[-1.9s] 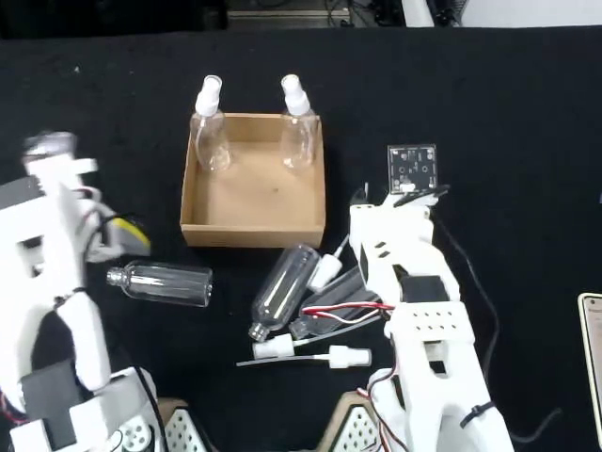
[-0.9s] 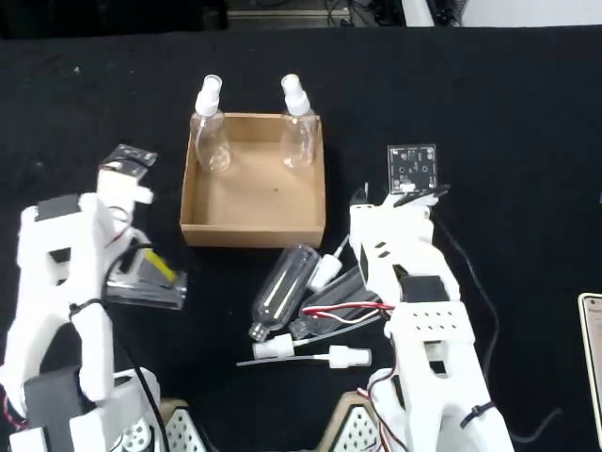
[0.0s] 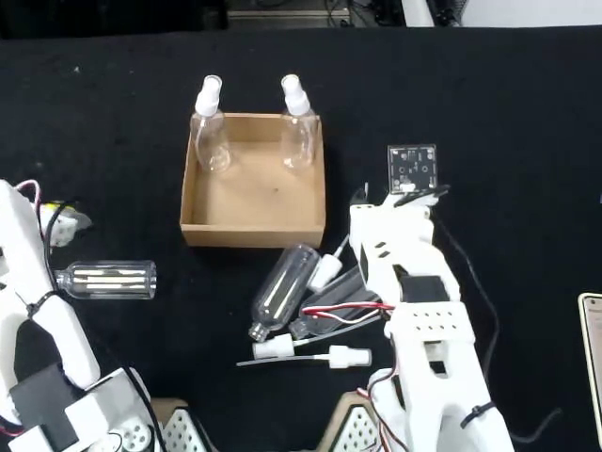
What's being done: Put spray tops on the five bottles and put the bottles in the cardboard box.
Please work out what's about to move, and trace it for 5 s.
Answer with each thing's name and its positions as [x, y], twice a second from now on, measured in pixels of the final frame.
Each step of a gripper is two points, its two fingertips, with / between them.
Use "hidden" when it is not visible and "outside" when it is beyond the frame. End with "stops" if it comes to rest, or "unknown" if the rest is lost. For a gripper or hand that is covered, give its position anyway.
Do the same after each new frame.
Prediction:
clear plastic bottle: [107, 280] [109, 296] [111, 311] [45, 331] hidden hidden hidden [40, 343] stops
left gripper: [83, 229]/[92, 224] [84, 258]/[95, 252] [86, 287]/[98, 280] [28, 292]/[52, 281] [33, 323]/[69, 314] [24, 331]/[64, 327] [24, 323]/[67, 315] [14, 340]/[56, 337] [19, 343]/[62, 340] stops

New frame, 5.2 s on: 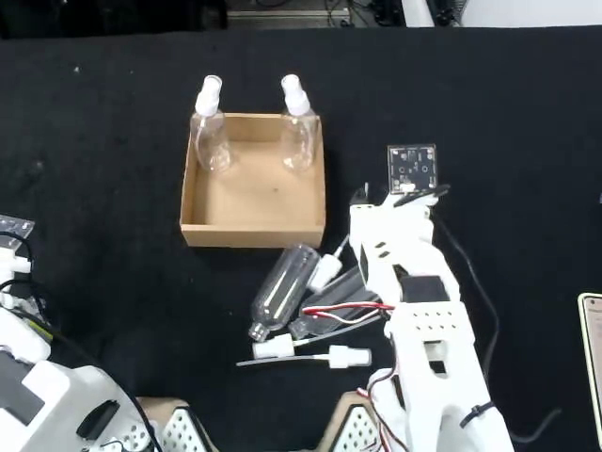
clear plastic bottle: [40, 343] [51, 311] [100, 266] [106, 265] [112, 264] stops
white spray top with tube: [336, 251] [336, 251] [336, 251] [336, 251] [336, 251] [336, 251] [336, 251] [366, 248] [454, 243] stops
left gripper: [21, 343]/[58, 338] [32, 314]/[76, 308] [75, 248]/[119, 237] [81, 244]/[125, 233] [88, 241]/[131, 228] stops
right gripper: [360, 188]/[374, 190] [364, 189]/[378, 191] [388, 204]/[402, 204] [381, 209]/[395, 210] [374, 215]/[389, 216] [365, 218]/[380, 220] [354, 218]/[367, 220] [392, 218]/[404, 222] [484, 215]/[496, 221] [512, 219]/[521, 222] [508, 241]/[511, 227]

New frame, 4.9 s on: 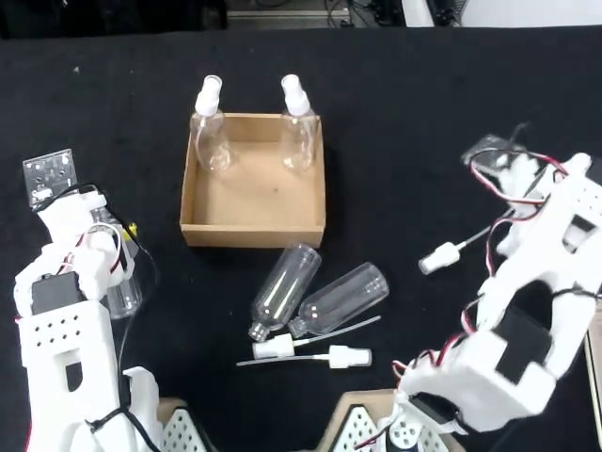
clear plastic bottle: [116, 264] [116, 264] [116, 264] [116, 264] [116, 264] [115, 264] [112, 264] [102, 254] [143, 226] [202, 218] [204, 216]
white spray top with tube: [459, 245] [459, 245] [459, 245] [466, 245] [475, 246] [480, 247] hidden hidden [386, 136] [373, 88] [262, 96]
left gripper: [91, 239]/[134, 225] [91, 239]/[134, 225] [91, 239]/[134, 225] [91, 239]/[134, 225] [91, 239]/[134, 225] [90, 238]/[133, 224] [87, 235]/[131, 222] [74, 225]/[122, 213] [118, 203]/[172, 202] [182, 192]/[234, 202] [186, 188]/[237, 199]
right gripper: [517, 235]/[523, 224] [472, 263]/[461, 238] [457, 268]/[441, 241] [464, 268]/[450, 244] [474, 270]/[463, 247] [477, 260]/[475, 243] [469, 236]/[484, 226] [447, 186]/[477, 180] [362, 130]/[407, 123] [337, 74]/[403, 72] [230, 87]/[288, 76]

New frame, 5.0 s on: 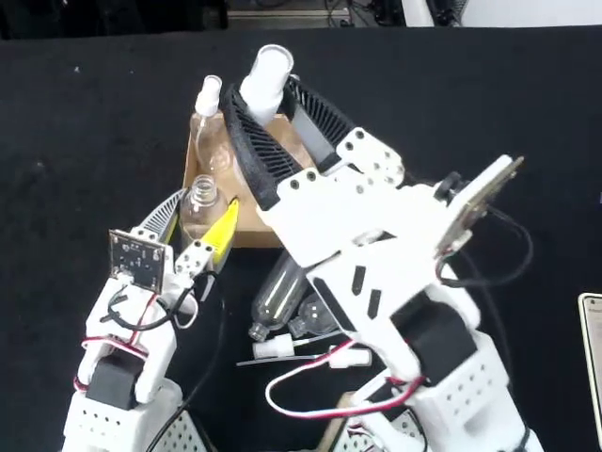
clear plastic bottle: [204, 216] [205, 204] [205, 204] [205, 204] [205, 204] [205, 204] [193, 199] [146, 175] [158, 169] [203, 166] [210, 174]
white spray top with tube: [262, 96] [256, 97] [225, 79] [203, 87] [205, 118] [206, 149] [193, 171] [140, 157] [153, 147] [200, 139] [204, 140]
left gripper: [186, 188]/[237, 199] [187, 173]/[238, 183] [187, 173]/[237, 183] [187, 173]/[237, 183] [187, 173]/[237, 183] [187, 173]/[237, 183] [174, 168]/[225, 176] [120, 147]/[176, 148] [135, 140]/[189, 143] [182, 137]/[231, 141] [190, 145]/[237, 145]
right gripper: [230, 87]/[288, 76] [225, 86]/[280, 78] [198, 70]/[243, 61] [175, 75]/[222, 65] [188, 103]/[224, 92] [202, 130]/[227, 119] [236, 159]/[251, 149] [331, 184]/[343, 180] [347, 192]/[361, 190] stops

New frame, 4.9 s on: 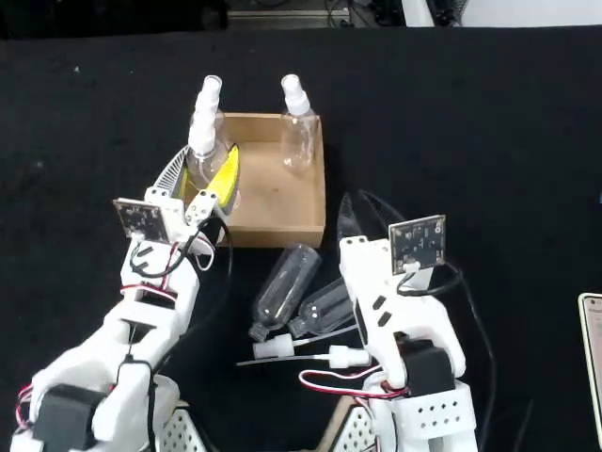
clear plastic bottle: [210, 173] [211, 175] [205, 174] [205, 171] [208, 171] [209, 176] [211, 176] [211, 177] [214, 179] [216, 185] [217, 185]
white spray top with tube: [203, 140] [207, 140] [200, 141] [199, 136] [202, 135] [205, 140] [209, 140] [211, 141] [217, 146] [216, 156] [216, 157]
left gripper: [189, 145]/[236, 145] [194, 143]/[238, 144] [187, 146]/[231, 146] [186, 142]/[229, 141] [189, 141]/[231, 140] [190, 147]/[233, 146] [192, 146]/[234, 148] [193, 147]/[237, 150] [196, 151]/[249, 156] [198, 151]/[257, 157] [194, 149]/[256, 154]

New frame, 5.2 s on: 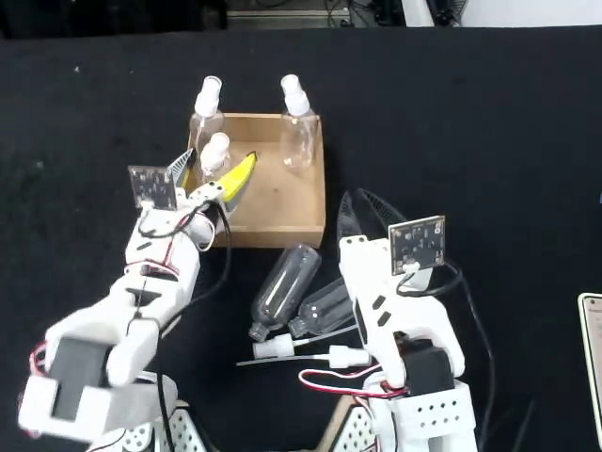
left gripper: [193, 149]/[255, 153] [185, 175]/[251, 180] [162, 200]/[209, 203] [188, 202]/[222, 204] [202, 202]/[217, 204] [203, 199]/[218, 201] [204, 199]/[219, 201] [206, 195]/[221, 197] [208, 199]/[222, 201] [180, 204]/[195, 205] [139, 202]/[155, 202]

